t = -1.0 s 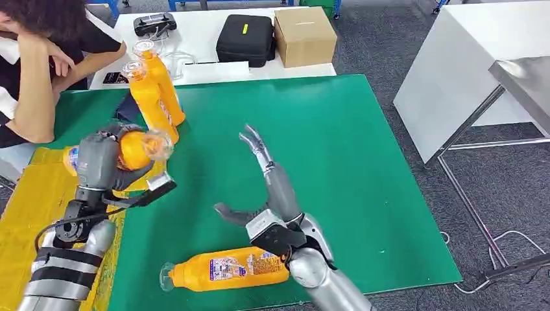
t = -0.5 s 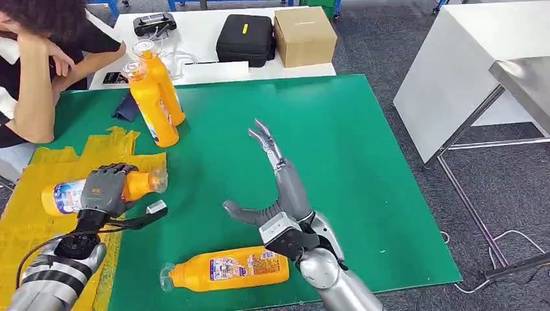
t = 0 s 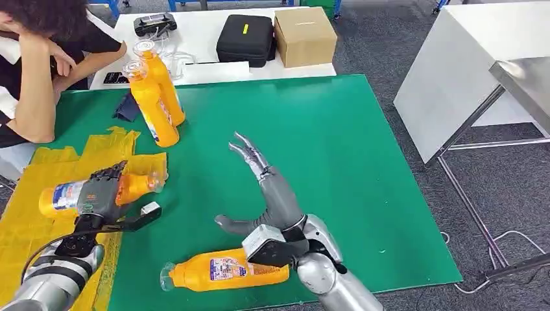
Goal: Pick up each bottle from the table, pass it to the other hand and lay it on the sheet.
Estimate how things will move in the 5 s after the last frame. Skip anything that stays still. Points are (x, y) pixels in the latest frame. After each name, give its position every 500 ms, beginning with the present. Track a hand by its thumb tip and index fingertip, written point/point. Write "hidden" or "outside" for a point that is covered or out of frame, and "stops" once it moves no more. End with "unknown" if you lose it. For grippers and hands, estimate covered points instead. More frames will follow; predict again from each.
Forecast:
orange detergent bottle: (100, 193) (100, 196) (100, 196) (100, 196) (100, 196) (100, 196) (100, 196) (100, 196) (100, 196) (102, 188) (105, 174)
orange detergent bottle: (227, 270) (227, 270) (227, 270) (227, 270) (229, 265) (231, 254) (233, 244) (233, 233) (229, 215) (235, 194) (248, 176)
left robot hand: (133, 204)/(126, 162) (155, 199)/(141, 155) (167, 190)/(132, 147) (150, 188)/(107, 140) (145, 190)/(101, 142) (139, 196)/(93, 148) (133, 202)/(85, 155) (134, 203)/(88, 155) (153, 205)/(114, 153) (182, 212)/(153, 154) (209, 222)/(191, 156)
right robot hand: (216, 219)/(229, 144) (210, 270)/(186, 206) (234, 287)/(205, 245) (243, 296)/(215, 255) (256, 284)/(223, 246) (260, 269)/(233, 230) (264, 254)/(242, 214) (265, 243)/(248, 207) (261, 232)/(253, 194) (256, 221)/(258, 183) (253, 211)/(264, 177)
human hand on the left: (59, 71)/(75, 65) (59, 71)/(75, 65) (59, 71)/(76, 65) (82, 76)/(99, 69) (101, 75)/(124, 75) (88, 74)/(111, 72) (75, 74)/(99, 70) (84, 76)/(102, 73) (105, 120)/(115, 131) (117, 146)/(121, 169) (119, 142)/(121, 170)

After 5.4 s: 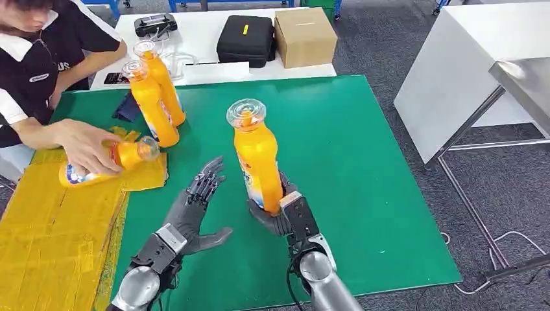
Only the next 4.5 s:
orange detergent bottle: (107, 163) (113, 141) (119, 118) (123, 100) stops
orange detergent bottle: (258, 161) (234, 171) (209, 181) (189, 189) (187, 187) (156, 169) (131, 160) (119, 176) (101, 188) (97, 185)
left robot hand: (231, 230)/(221, 158) (227, 226)/(220, 161) (224, 222)/(219, 164) (221, 219)/(216, 169) (219, 216)/(206, 178) (185, 192)/(159, 153) (152, 178)/(125, 139) (129, 192)/(125, 158) (116, 202)/(105, 168) (113, 200)/(105, 160)
right robot hand: (250, 203)/(268, 172) (235, 215)/(247, 176) (221, 227)/(226, 180) (208, 236)/(209, 184) (205, 236)/(207, 182) (217, 228)/(232, 170) (229, 219)/(255, 156) (234, 209)/(265, 142) stops
human hand on the left: (121, 139)/(121, 170) (120, 120)/(123, 147) (118, 100)/(125, 123) (116, 85)/(127, 105) (110, 91)/(122, 105) (107, 78)/(119, 77) (104, 68)/(116, 54) (103, 68)/(115, 54) (88, 60)/(98, 53) (86, 67)/(97, 63)

